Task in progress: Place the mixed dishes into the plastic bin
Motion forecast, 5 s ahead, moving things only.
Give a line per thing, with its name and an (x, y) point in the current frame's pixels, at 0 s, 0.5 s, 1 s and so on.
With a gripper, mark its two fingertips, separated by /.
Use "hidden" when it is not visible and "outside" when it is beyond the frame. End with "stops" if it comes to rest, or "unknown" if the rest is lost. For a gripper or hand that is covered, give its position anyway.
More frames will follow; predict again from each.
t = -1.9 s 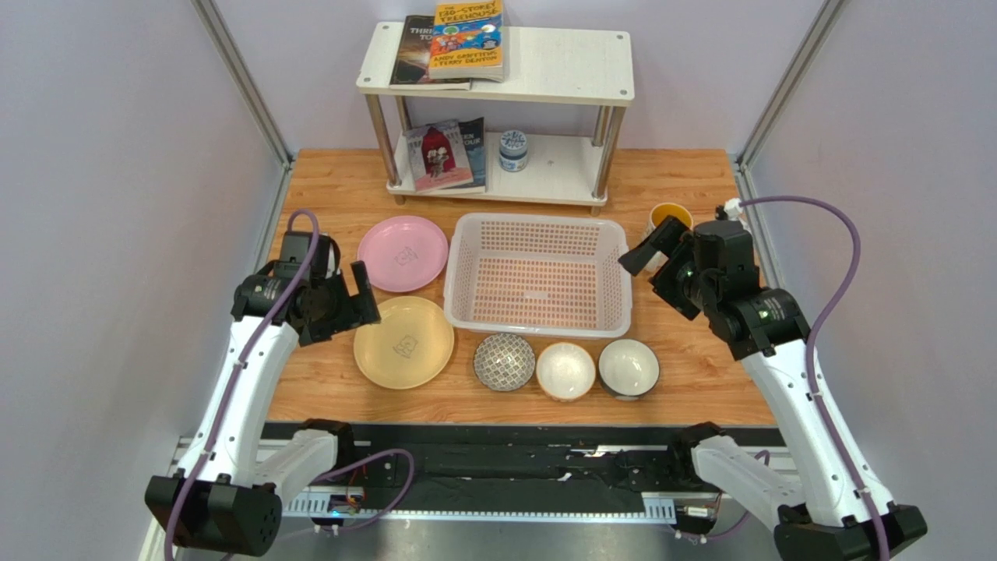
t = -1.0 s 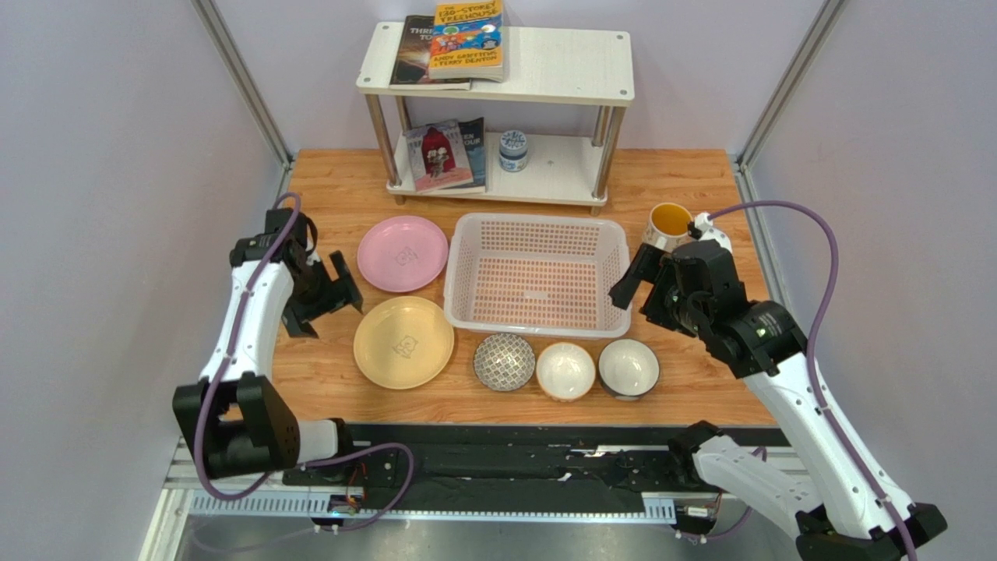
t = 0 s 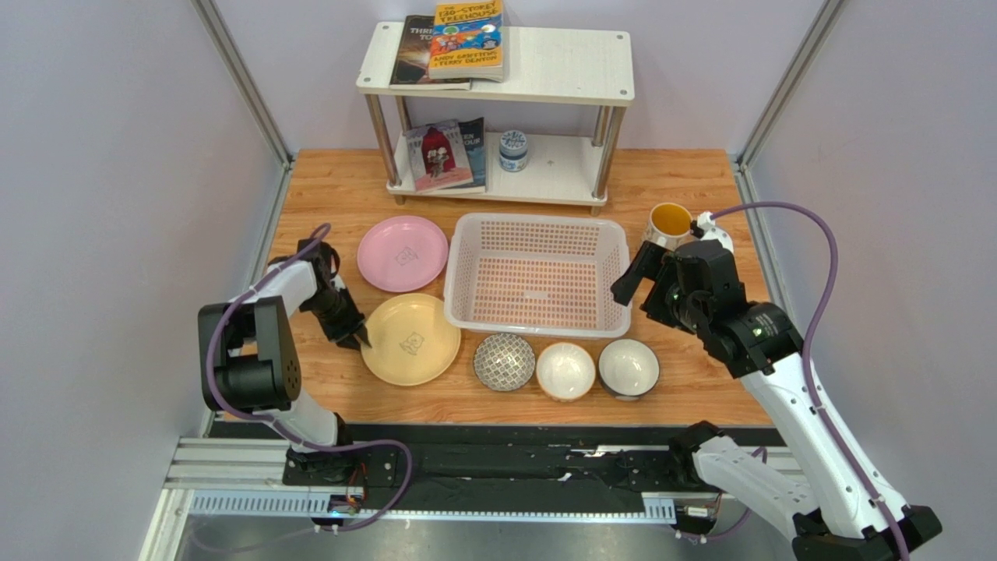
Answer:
yellow plate: (410, 338) (405, 326) (384, 315) (383, 279) (437, 276) (448, 276) (457, 284) (524, 245) (515, 265) (509, 282) (511, 288)
robot's left gripper: (364, 348)/(369, 345) (363, 345)/(363, 345) (337, 341)/(337, 341) (343, 316)/(343, 316) (397, 306)/(397, 306) (404, 305)/(404, 305) (397, 321)/(411, 311) (380, 326)/(402, 312) (375, 328)/(398, 315) (368, 329)/(391, 316) (348, 311)/(367, 294)
robot's right gripper: (616, 286)/(661, 305) (614, 284)/(659, 303) (596, 289)/(639, 306) (555, 277)/(596, 292) (497, 295)/(538, 307) (485, 303)/(509, 310) (501, 304)/(501, 304) (571, 270)/(571, 270) (560, 301)/(560, 301) (540, 292)/(556, 300) (540, 296)/(566, 309)

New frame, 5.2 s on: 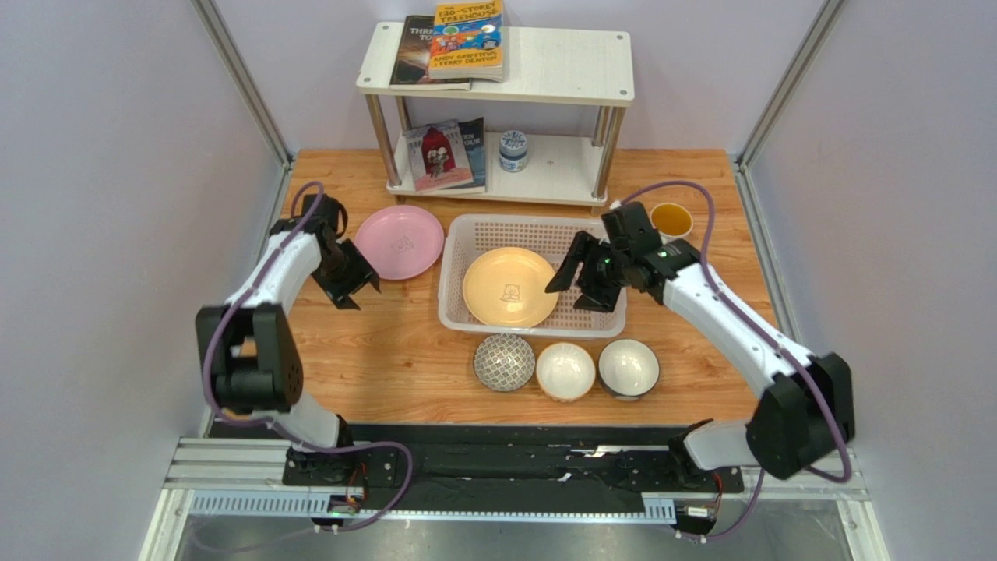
pink plate: (399, 242) (399, 242) (399, 243) (403, 289) (382, 298) (386, 280) (401, 290) (409, 288) (484, 255) (518, 266) (512, 285)
robot's left gripper: (360, 306)/(377, 291) (367, 280)/(384, 266) (371, 285)/(384, 274) (367, 312)/(367, 312) (336, 329)/(336, 329) (347, 314)/(347, 314) (355, 321)/(355, 321) (358, 325)/(358, 325) (334, 326)/(356, 308) (335, 331)/(357, 313) (341, 333)/(362, 317)
robot's right gripper: (548, 289)/(574, 304) (559, 299)/(585, 314) (562, 308)/(587, 322) (561, 307)/(586, 321) (549, 293)/(575, 307) (494, 289)/(524, 300) (444, 305)/(474, 315) (452, 306)/(453, 306) (533, 271)/(533, 272) (562, 298)/(563, 298) (547, 297)/(550, 299)

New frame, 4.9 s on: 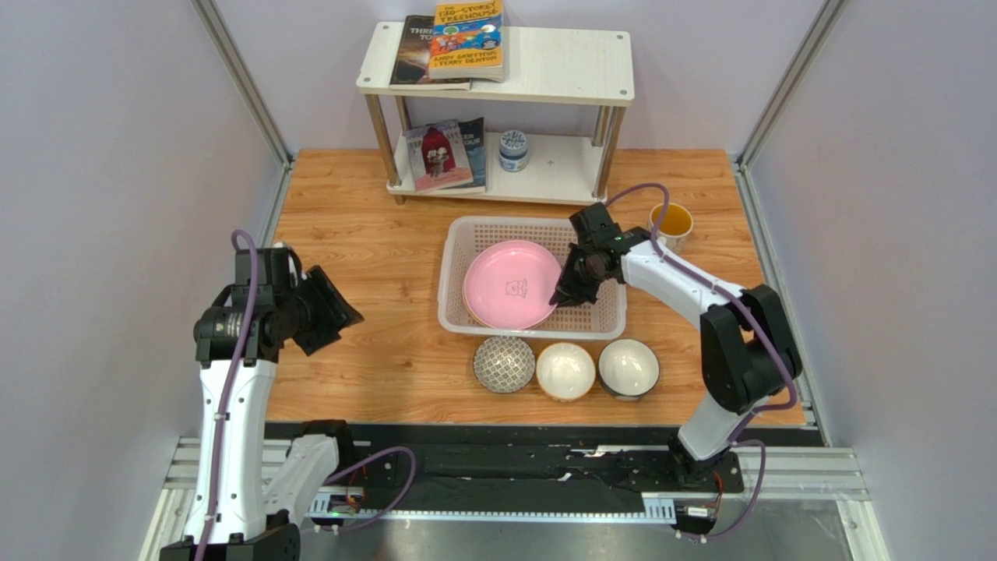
patterned bowl: (505, 363) (505, 363) (505, 363) (505, 363) (505, 363) (503, 364) (471, 379) (455, 377) (455, 374) (453, 366) (527, 236)
robot's left gripper: (340, 333)/(361, 317) (345, 338)/(366, 321) (387, 380)/(411, 366) (434, 375)/(461, 364) (462, 376)/(491, 370) (479, 374)/(481, 374) (446, 388)/(446, 388) (430, 386)/(430, 386) (429, 383)/(429, 383) (395, 374)/(425, 363) (372, 370)/(405, 356)
robot's right gripper: (553, 302)/(554, 302) (537, 291)/(562, 303) (559, 273)/(587, 286) (574, 300)/(602, 313) (580, 309)/(609, 322) (581, 313)/(608, 325) (571, 329)/(599, 341) (497, 363)/(528, 366) (468, 373)/(497, 375) (479, 369)/(480, 369) (551, 248)/(553, 248)

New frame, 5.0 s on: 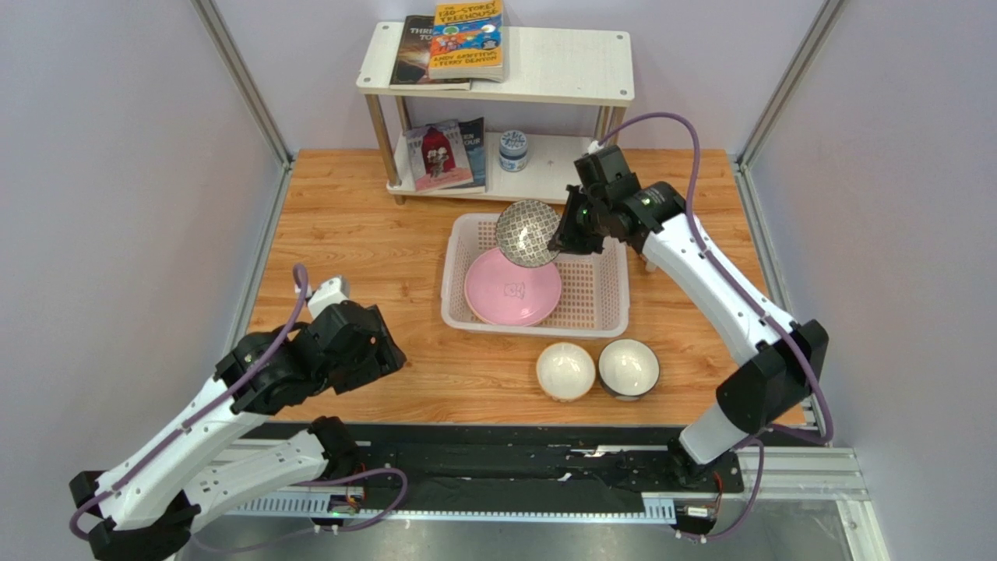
patterned bowl: (528, 234) (511, 270) (511, 282) stops
plain white bowl: (565, 371) (565, 371) (565, 371) (565, 371) (565, 371) (565, 371) (558, 372) (564, 372) (564, 373) (558, 387) (514, 398)
robot's left gripper: (372, 370)/(405, 356) (374, 373)/(407, 360) (376, 380)/(407, 368) (413, 383)/(445, 375) (484, 396)/(515, 394) (529, 374)/(560, 370) (535, 380)/(565, 377) (528, 370)/(558, 368) (521, 381)/(552, 380) (531, 391)/(531, 391) (487, 401)/(487, 401)
robot's right gripper: (551, 247)/(553, 248) (537, 278)/(538, 279) (528, 291)/(539, 294) (522, 269)/(550, 278) (569, 284)/(599, 294) (584, 306)/(614, 317) (595, 304)/(625, 316) (596, 307)/(626, 320) (598, 310)/(627, 322) (600, 312)/(628, 324) (570, 378)/(598, 385)

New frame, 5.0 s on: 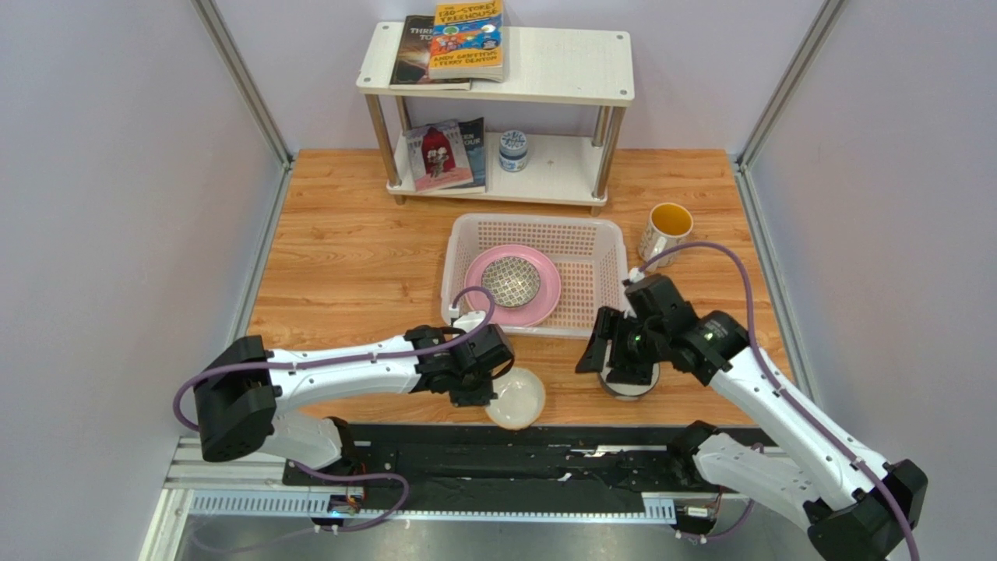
plain white bowl: (514, 397) (509, 400) (508, 402) (509, 392) (519, 287) (512, 271) (508, 280) stops
robot's left gripper: (488, 401)/(488, 401) (483, 404)/(483, 404) (481, 405)/(481, 405) (445, 385)/(472, 378) (406, 387)/(433, 378) (408, 390)/(435, 382) (410, 390)/(436, 382) (411, 390)/(438, 382) (424, 389)/(450, 383) stops
robot's right gripper: (578, 369)/(605, 377) (531, 393)/(560, 399) (534, 408)/(535, 408) (536, 396)/(537, 396) (551, 276)/(552, 276) (540, 275)/(541, 276) (536, 280)/(538, 280) (536, 265)/(564, 269) (636, 325)/(669, 339) (636, 367)/(669, 384) (639, 389)/(657, 401)

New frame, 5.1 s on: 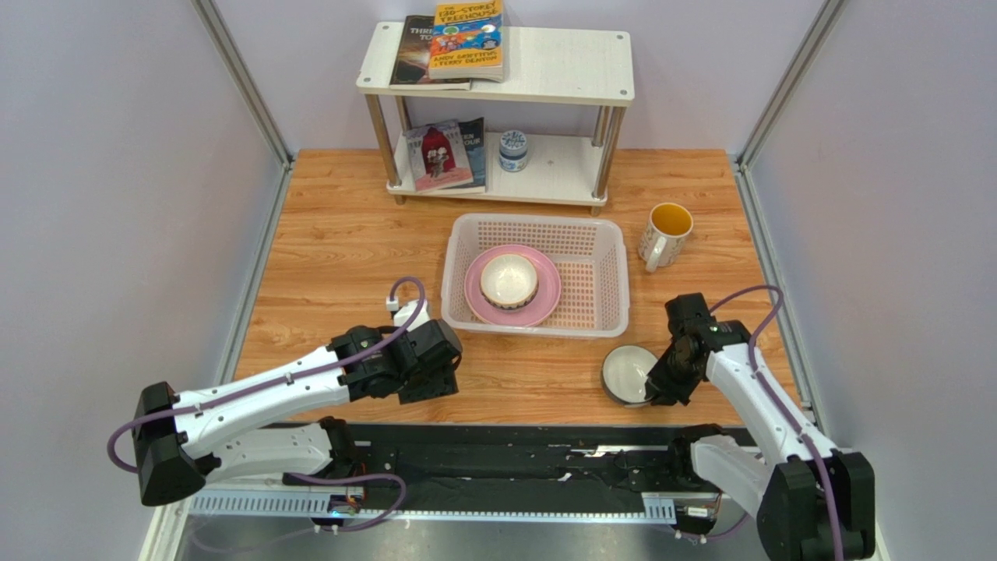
dark bowl with white interior: (632, 376) (657, 338) (621, 274) (534, 248) (514, 267) (511, 268) stops
robot's right gripper: (649, 397)/(652, 400) (679, 360)/(681, 362) (637, 293)/(639, 295) (555, 262)/(558, 263) (540, 277)/(542, 278) (536, 280)/(538, 281) (538, 282)/(540, 282) (535, 289)/(538, 290) (534, 282)/(536, 282) (536, 283)/(538, 284) (527, 284)/(548, 287)

